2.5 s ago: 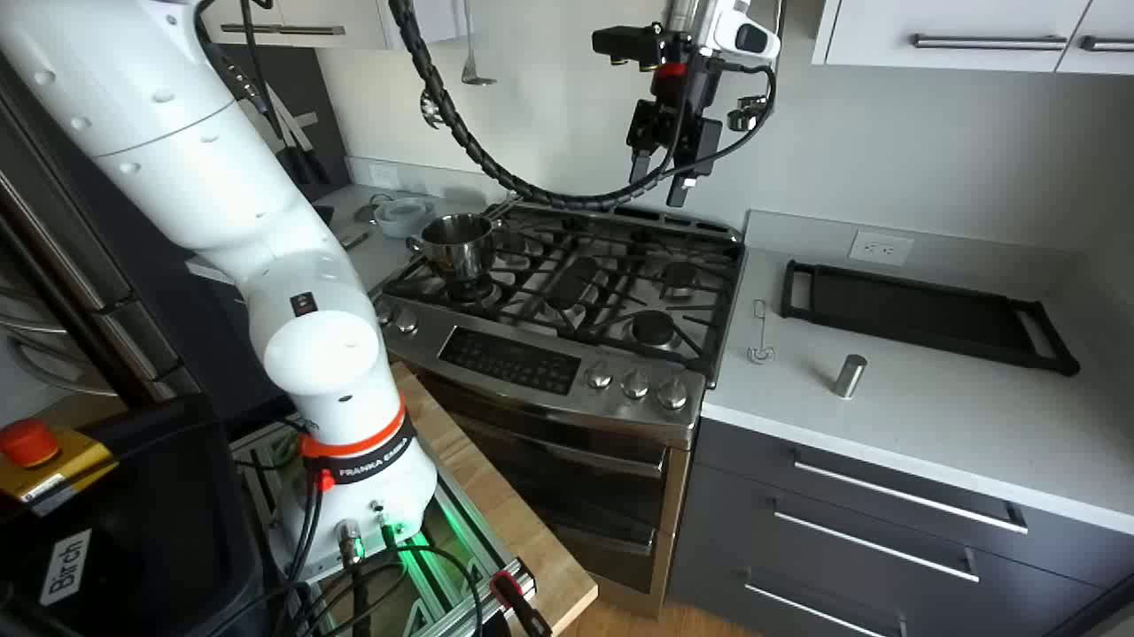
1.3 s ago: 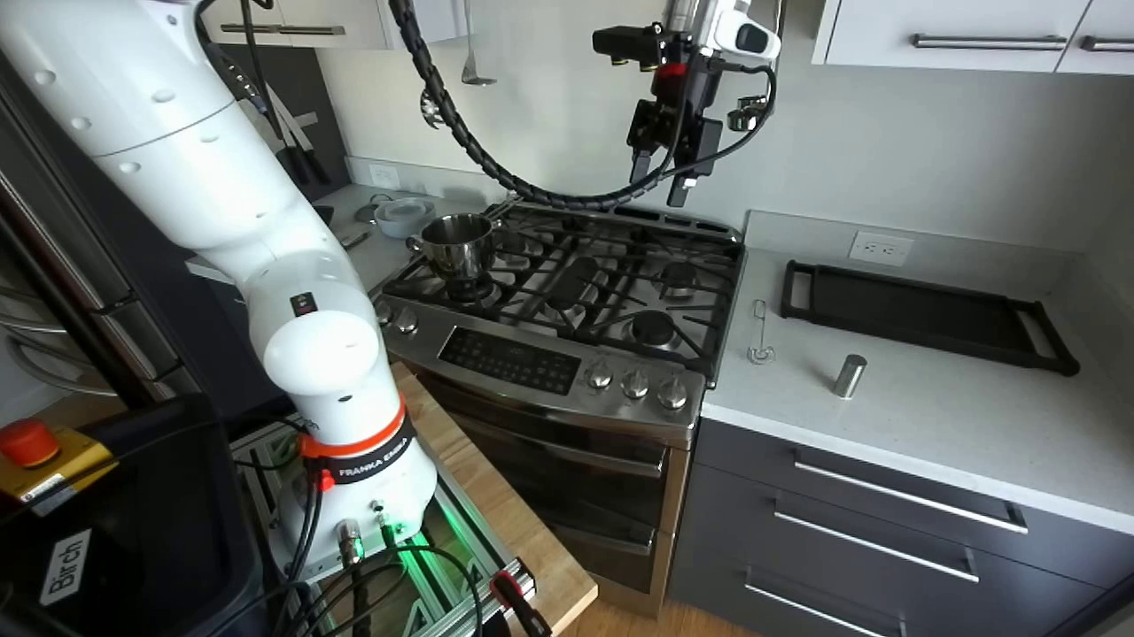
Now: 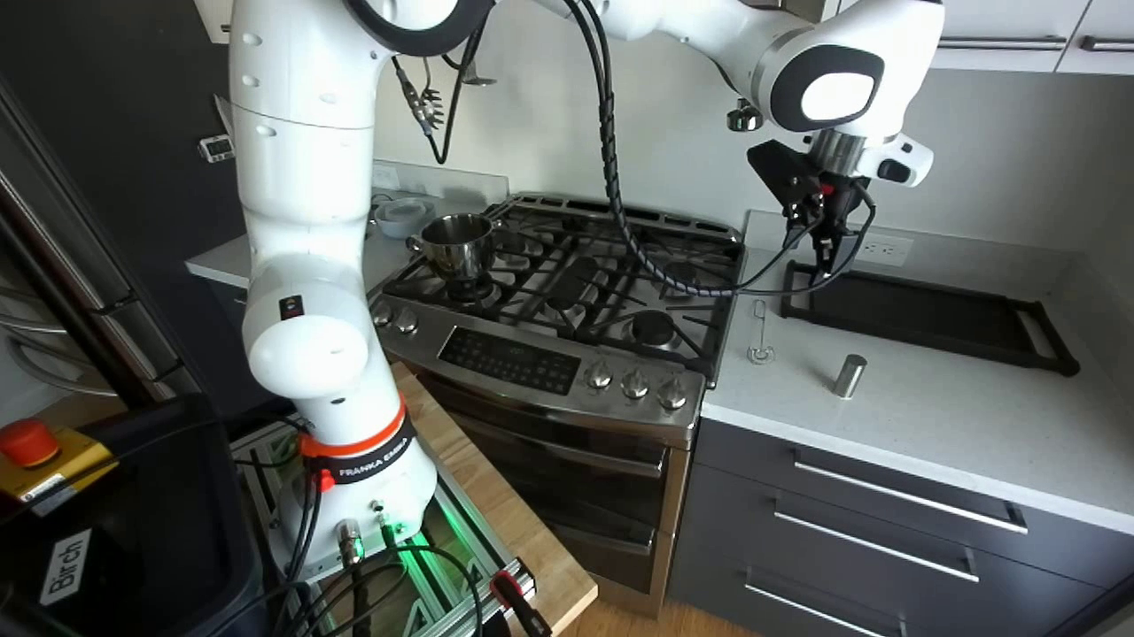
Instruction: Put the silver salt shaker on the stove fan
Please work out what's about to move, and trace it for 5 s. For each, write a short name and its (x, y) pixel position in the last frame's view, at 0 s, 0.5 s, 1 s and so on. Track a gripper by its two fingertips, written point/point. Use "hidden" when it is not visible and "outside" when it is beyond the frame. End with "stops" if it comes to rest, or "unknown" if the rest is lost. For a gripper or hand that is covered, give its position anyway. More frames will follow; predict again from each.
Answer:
gripper: (818, 287)/(792, 252) (821, 287)/(794, 252) (830, 313)/(801, 282) (830, 328)/(802, 299) (838, 347)/(819, 320) (841, 361)/(828, 338) (843, 365)/(832, 345) (846, 363)/(836, 342) (845, 371)/(837, 349) (847, 381)/(841, 362) (859, 377)/(853, 358)

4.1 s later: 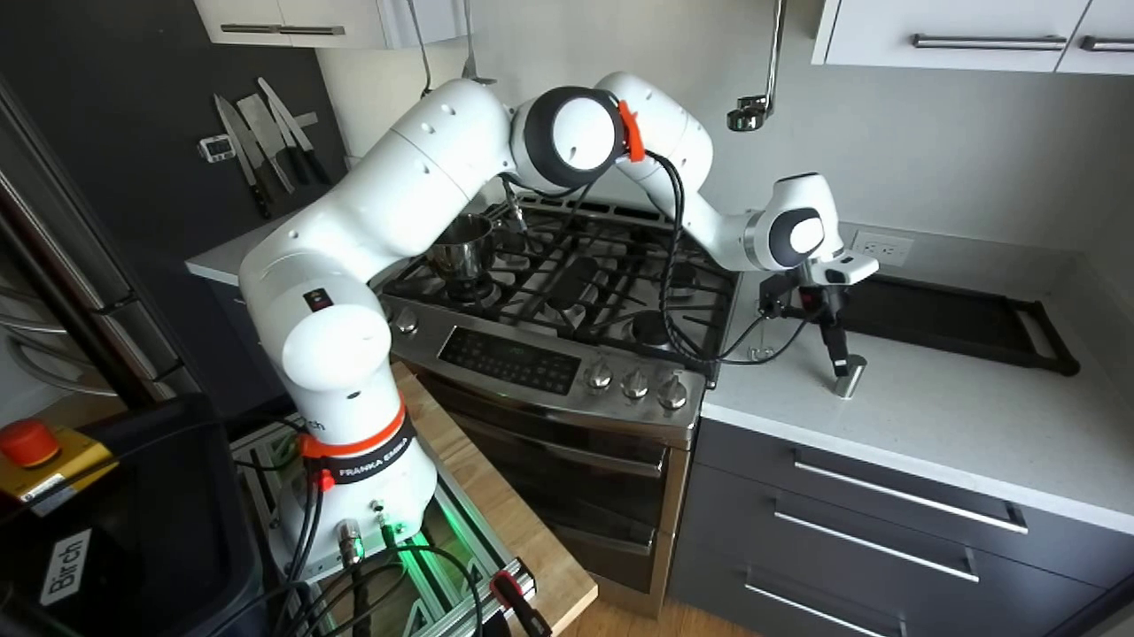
silver salt shaker: (850, 375) (850, 375) (850, 375) (850, 375) (854, 372) (863, 363) (883, 333) (901, 293) (906, 280) (972, 243) (1009, 173)
gripper: (846, 375)/(838, 354) (850, 381)/(844, 362) (860, 376)/(854, 357) (858, 378)/(853, 357) (863, 380)/(860, 370) (873, 373)/(870, 364) (895, 341)/(891, 332) (918, 298)/(912, 290) (918, 288)/(912, 280) (992, 250)/(984, 245) (1043, 172)/(1028, 173)

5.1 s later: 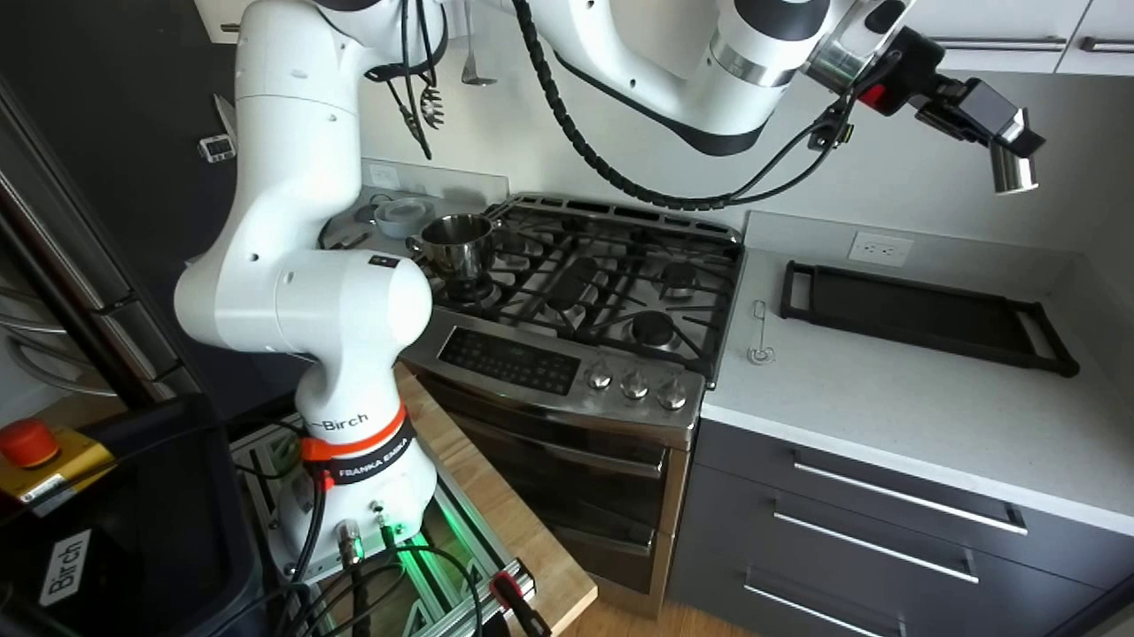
silver salt shaker: (1012, 152) (967, 106) (974, 61) (983, 19) hidden hidden hidden hidden hidden hidden hidden
gripper: (1039, 151)/(1023, 153) (994, 106)/(976, 106) (998, 84)/(980, 83) (1010, 16)/(992, 15) outside outside outside outside outside outside outside

